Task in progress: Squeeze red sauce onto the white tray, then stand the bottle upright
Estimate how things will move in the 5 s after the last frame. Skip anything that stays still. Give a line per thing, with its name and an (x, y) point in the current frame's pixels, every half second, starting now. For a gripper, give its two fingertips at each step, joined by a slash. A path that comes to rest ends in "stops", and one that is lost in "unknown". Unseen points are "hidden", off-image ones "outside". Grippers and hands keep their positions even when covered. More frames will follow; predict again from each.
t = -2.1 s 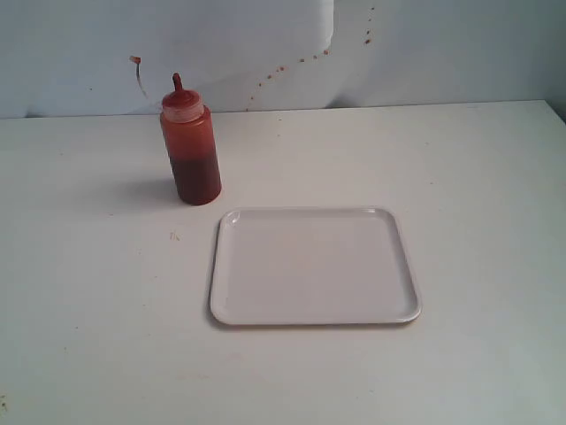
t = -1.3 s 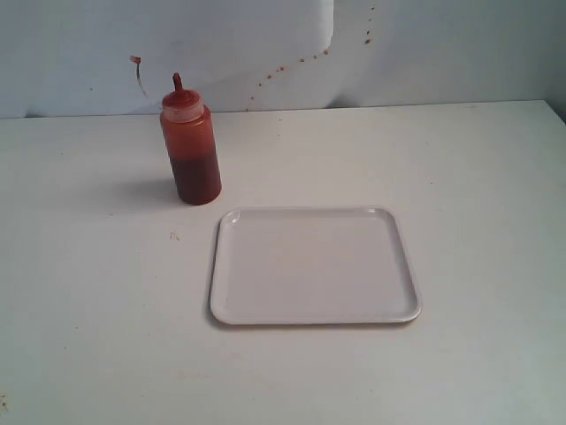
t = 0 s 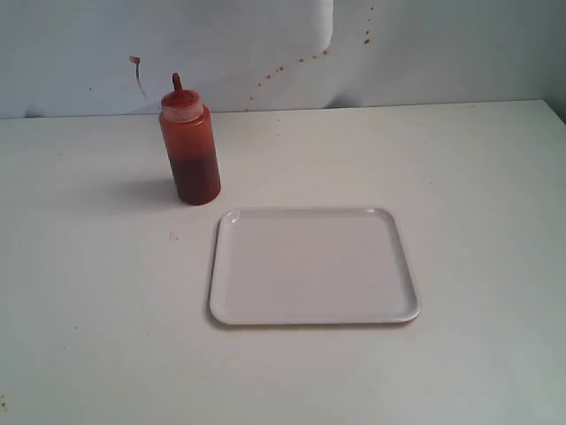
red sauce squeeze bottle: (190, 147) (190, 147) (190, 147) (190, 147) (190, 147) (190, 147) (191, 147) (192, 147) (165, 139) (154, 129) (235, 163)
robot's left gripper: outside (113, 132)/(113, 132) (150, 164)/(150, 164) (129, 157)/(179, 183) (143, 151)/(192, 175) (170, 159)/(211, 184) (194, 153)/(233, 180) (197, 163)/(223, 181) (172, 145)/(194, 174) (135, 137)/(160, 178) (209, 128)/(220, 182)

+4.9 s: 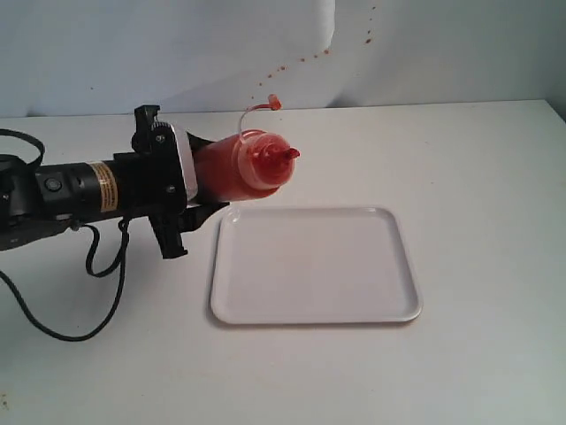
red sauce squeeze bottle: (237, 166) (226, 149) (225, 133) (238, 144) (251, 134) (264, 124) (268, 122) stops
robot's left gripper: (216, 148)/(227, 203) (198, 99)/(198, 151) (209, 74)/(196, 118) (249, 89)/(226, 123) (263, 62)/(239, 96) stops
robot's right gripper: outside outside (299, 73)/(369, 46) (250, 131)/(302, 104) (246, 123)/(300, 98) (237, 149)/(291, 124) (238, 142)/(272, 124) (238, 142)/(272, 124) (238, 142)/(272, 124) (230, 144)/(281, 115) (239, 141)/(272, 122)

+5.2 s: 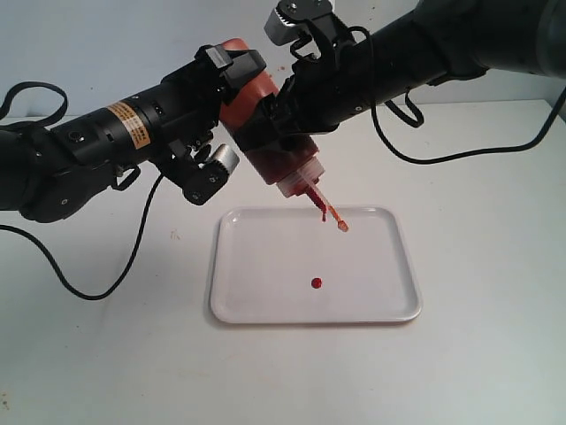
red sauce squeeze bottle: (270, 122) (270, 122) (270, 122) (268, 124) (264, 130) (243, 130) (228, 116) (205, 84) (204, 74) (207, 81) (210, 88)
robot's left gripper: (261, 58)/(237, 93) (261, 59)/(237, 93) (261, 59)/(237, 93) (262, 62)/(237, 97) (254, 71)/(232, 108) (221, 84)/(213, 130) (188, 86)/(215, 138) (181, 94)/(229, 124) (198, 104)/(238, 124) (211, 114)/(248, 137) (202, 108)/(251, 135)
robot's right gripper: (239, 143)/(271, 123) (239, 143)/(271, 123) (239, 143)/(271, 123) (239, 143)/(271, 123) (231, 156)/(279, 122) (285, 96)/(333, 34) (396, 55)/(458, 33) (293, 116)/(343, 65) (194, 113)/(246, 69) (170, 103)/(206, 69) (172, 106)/(206, 69)

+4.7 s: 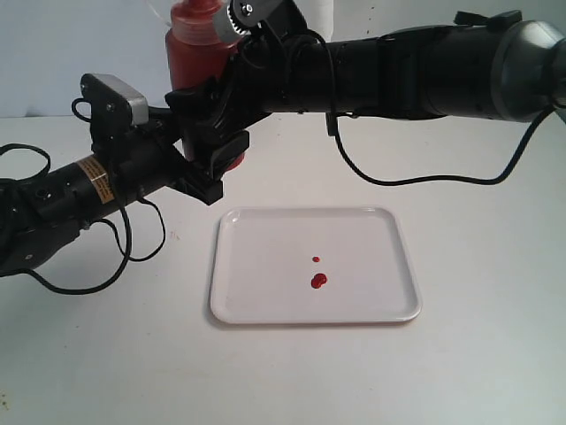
red sauce squeeze bottle: (206, 85) (213, 90) (271, 88) (268, 98) (269, 109) (298, 104) (292, 124) (286, 129) (286, 133) stops
robot's left gripper: (210, 113)/(248, 136) (194, 102)/(252, 132) (174, 101)/(237, 127) (154, 97)/(221, 117) (151, 94)/(218, 115) (151, 94)/(218, 115) (153, 99)/(220, 120) (162, 107)/(226, 126) (165, 104)/(229, 124) (219, 122)/(270, 150) (252, 127)/(296, 154)
robot's right gripper: (171, 103)/(206, 68) (177, 110)/(211, 73) (241, 97)/(273, 66) (237, 106)/(261, 82) (239, 121)/(255, 96) (285, 108)/(305, 84) (268, 134)/(287, 111) (259, 133)/(280, 114) (249, 133)/(277, 103) (269, 101)/(298, 67) (347, 78)/(375, 56)

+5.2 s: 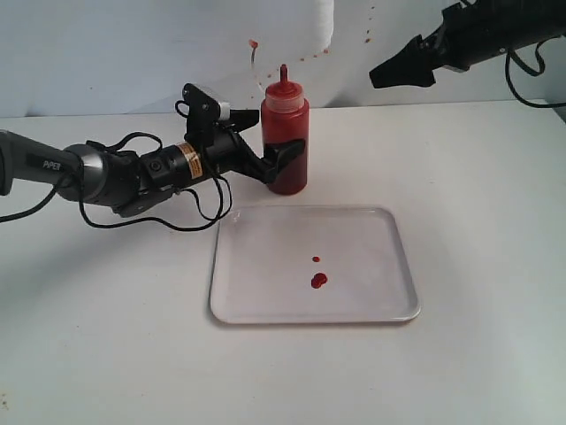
red sauce squeeze bottle: (286, 137) (278, 136) (266, 136) (202, 141) (205, 145) stops
robot's left gripper: (263, 118)/(305, 145) (278, 115)/(317, 135) (266, 117)/(294, 132) (204, 123)/(230, 137) (208, 125)/(232, 142) (210, 127)/(233, 144) (205, 126)/(238, 156) (112, 83)/(132, 102) (68, 38)/(68, 38) (69, 250)/(69, 250) (84, 287)/(84, 287)
robot's right gripper: (369, 82)/(397, 65) (373, 83)/(402, 68) (380, 97)/(409, 79) (382, 101)/(412, 83) (385, 92)/(416, 81) (405, 70)/(405, 70) (476, 21)/(476, 21) (535, 38)/(535, 38) outside stops

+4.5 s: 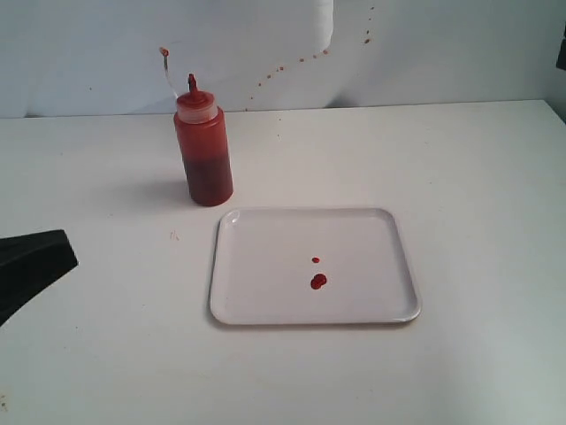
robot's left gripper: (69, 240)/(69, 240) (85, 286)/(85, 286) (2, 305)/(2, 305) outside outside outside outside outside stops

